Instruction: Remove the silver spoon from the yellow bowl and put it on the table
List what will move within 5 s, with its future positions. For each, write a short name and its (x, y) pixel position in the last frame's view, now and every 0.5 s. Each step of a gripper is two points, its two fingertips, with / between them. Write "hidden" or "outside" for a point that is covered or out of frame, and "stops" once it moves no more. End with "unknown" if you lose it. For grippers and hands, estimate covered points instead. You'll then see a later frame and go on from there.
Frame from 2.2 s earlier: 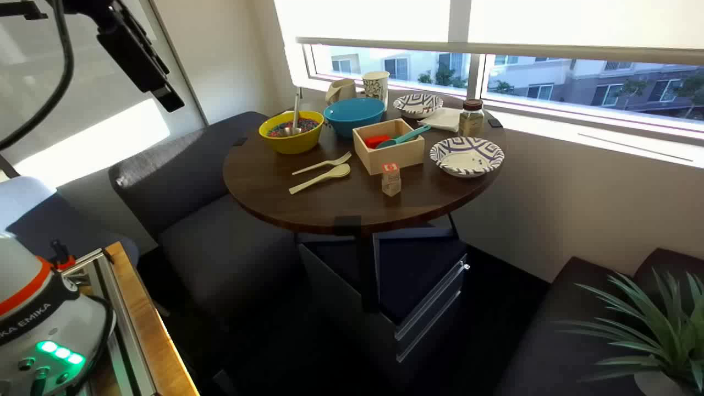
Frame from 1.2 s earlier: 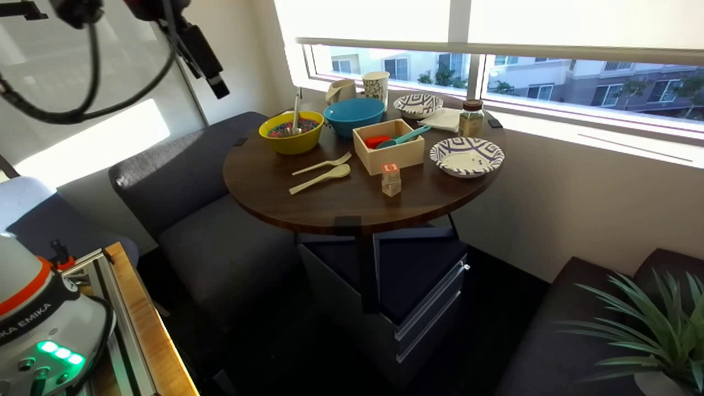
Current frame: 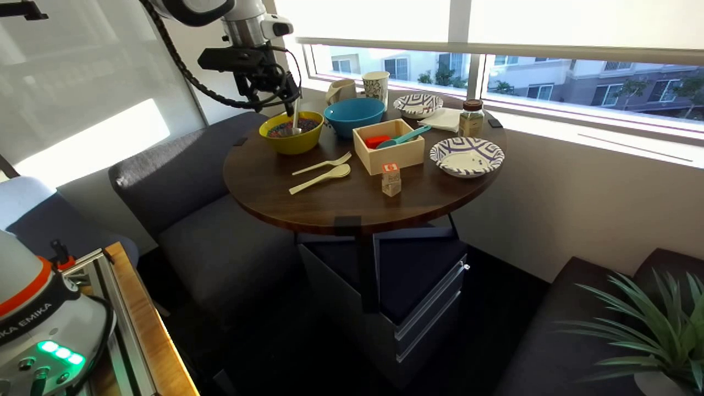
silver spoon: (295, 116) (295, 116) (295, 116) (295, 116) (295, 116) (294, 116) (294, 117) (293, 116) (293, 116) (293, 116) (289, 102)
gripper: (291, 116)/(261, 112) (303, 116)/(274, 115) (304, 115)/(274, 115) (308, 119)/(280, 122) (310, 127)/(292, 129) (308, 126)/(296, 128) (305, 124)/(294, 125) (304, 125)/(295, 126) (302, 125)/(298, 126) (302, 123)/(298, 124) (299, 106)/(294, 107)

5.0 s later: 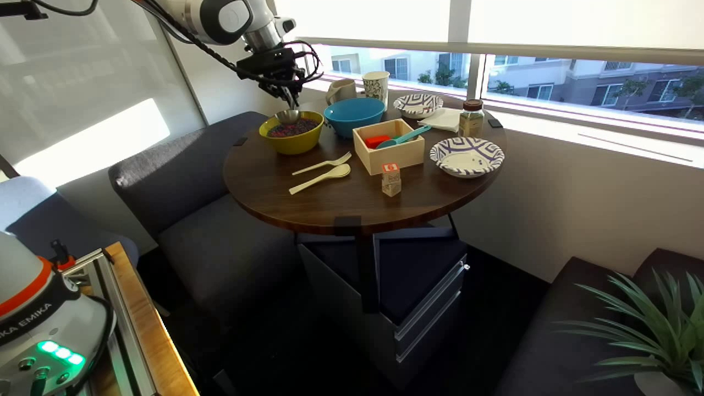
silver spoon: (289, 102) (281, 83) (278, 62) (279, 65) (273, 86) (255, 113) (243, 134) (245, 144) (247, 153) (254, 158) (263, 157)
gripper: (299, 106)/(294, 107) (285, 76)/(281, 77) (278, 46)/(273, 48) (273, 45)/(268, 46) (276, 71)/(271, 72) (263, 110)/(257, 110) (240, 130)/(235, 130) (242, 152)/(236, 152) (248, 163)/(242, 162) (260, 166)/(254, 167) (268, 167)/(262, 167)

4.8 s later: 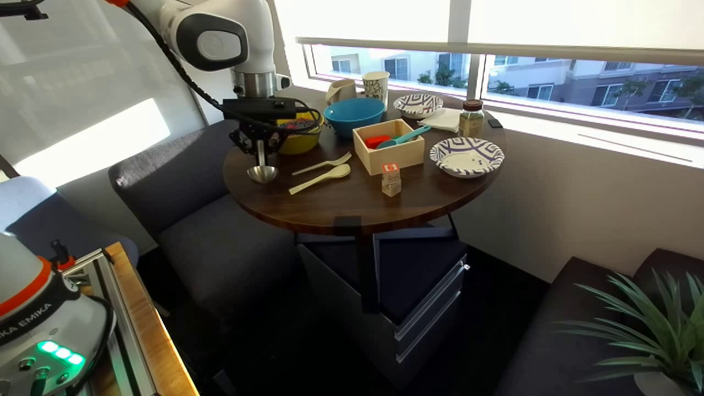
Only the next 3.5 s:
gripper: (266, 167)/(260, 168) (271, 166)/(266, 167) (273, 168)/(267, 168) (274, 169)/(268, 169) (276, 168)/(265, 169) (279, 164)/(262, 166) (284, 145)/(248, 149) (282, 102)/(245, 107)

